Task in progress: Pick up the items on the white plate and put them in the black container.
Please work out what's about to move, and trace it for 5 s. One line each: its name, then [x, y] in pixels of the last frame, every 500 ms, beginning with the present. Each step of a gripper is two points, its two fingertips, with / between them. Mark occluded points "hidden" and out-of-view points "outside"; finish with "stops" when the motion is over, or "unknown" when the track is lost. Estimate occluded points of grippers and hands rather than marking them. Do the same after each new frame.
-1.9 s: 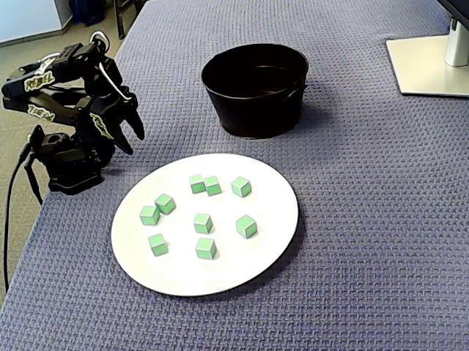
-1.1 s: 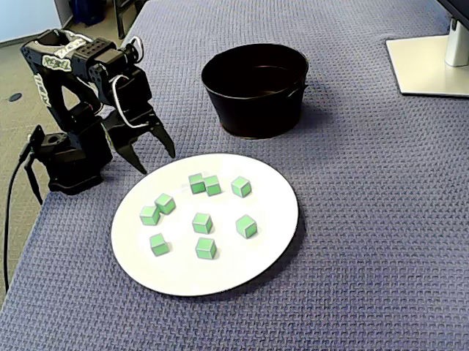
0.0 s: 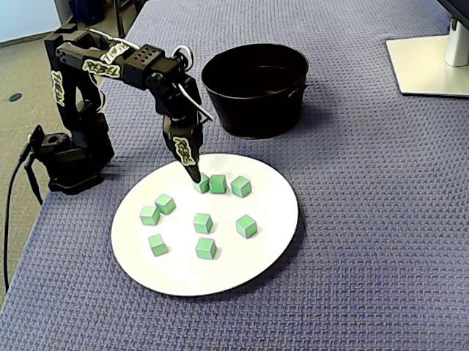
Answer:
small green cube: [201, 184] [201, 184] [201, 184] [202, 188] [210, 104] [234, 71] [251, 72] hidden hidden hidden hidden
gripper: [200, 186]/[202, 174] [203, 195]/[206, 183] [206, 199]/[207, 188] [211, 199]/[211, 197] [215, 140]/[217, 138] [234, 29]/[236, 26] [250, 92]/[252, 91] [249, 100]/[261, 89] [206, 80]/[211, 73] [193, 152]/[200, 141] [211, 187]/[219, 172]

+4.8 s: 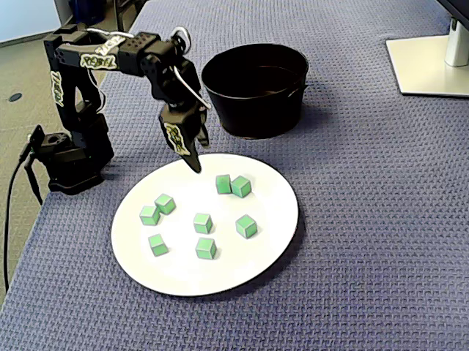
small green cube: [224, 184] [224, 184] [224, 184] [227, 163] [232, 127] hidden hidden hidden hidden hidden hidden
gripper: [204, 177]/[212, 163] [217, 196]/[225, 181] [225, 202]/[230, 191] [226, 200]/[226, 198] [231, 143]/[233, 141] [226, 4]/[227, 2] [238, 90]/[239, 88] [235, 105]/[246, 93] [203, 78]/[209, 68] [223, 170]/[232, 158] [235, 202]/[246, 185]

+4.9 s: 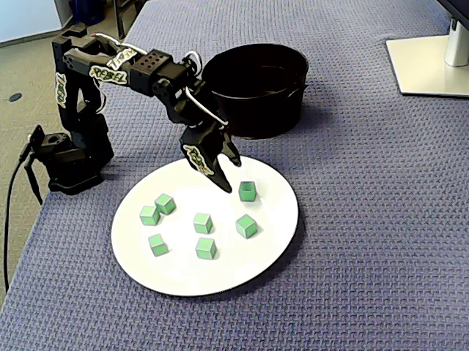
small green cube: [248, 191] [248, 191] [247, 191] [247, 192] [245, 165] [241, 28] [241, 46] [245, 73] [249, 91] [250, 95] [250, 95]
gripper: [235, 197]/[246, 181] [243, 210]/[254, 193] [255, 206]/[264, 191] [254, 207]/[258, 200] [250, 202]/[251, 200] [243, 31]/[244, 28] [243, 58]/[244, 56] [233, 87]/[243, 77] [192, 67]/[213, 55] [152, 131]/[166, 139] [140, 168]/[155, 181]

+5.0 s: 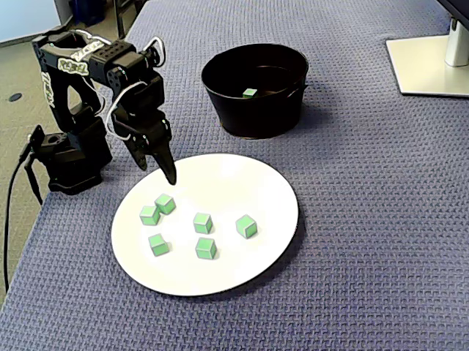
small green cube: [165, 204] [165, 204] [165, 204] [163, 203] [163, 175] [216, 60] [252, 40] hidden hidden hidden hidden
gripper: [140, 168]/[155, 181] [144, 188]/[160, 201] [147, 195]/[162, 208] [147, 197]/[154, 203] [146, 190]/[147, 191] [218, 30]/[220, 28] [268, 31]/[268, 28] [256, 90]/[256, 87] [233, 79]/[242, 61] [140, 126]/[153, 114] [151, 179]/[163, 165]

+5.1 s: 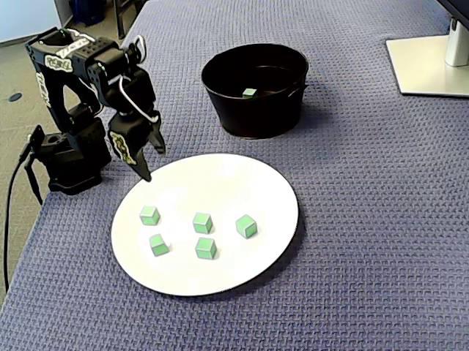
small green cube: [149, 216] [149, 216] [150, 216] [150, 216] [173, 174] [202, 118] hidden [246, 64] hidden hidden hidden
gripper: [151, 185]/[164, 171] [141, 210]/[153, 194] [146, 230]/[158, 214] [148, 235]/[155, 226] [148, 234]/[150, 232] [207, 88]/[209, 85] [244, 16]/[246, 14] [247, 77]/[248, 76] [240, 80]/[251, 70] [177, 80]/[194, 67] [122, 201]/[144, 196]

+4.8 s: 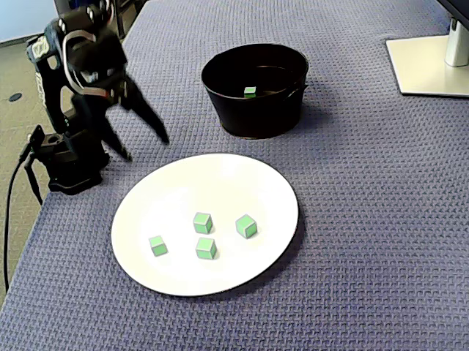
small green cube: [158, 245] [158, 245] [158, 245] [158, 245] [156, 239] [153, 230] [161, 138] [199, 9] [233, 12] hidden hidden
gripper: [130, 163]/[151, 156] [125, 230]/[148, 225] [134, 245]/[157, 240] [138, 255]/[161, 249] [139, 259]/[162, 253] [142, 261]/[144, 261] [139, 168]/[142, 166] outside [246, 62]/[248, 60] [250, 90]/[253, 87] [230, 61]/[251, 44]

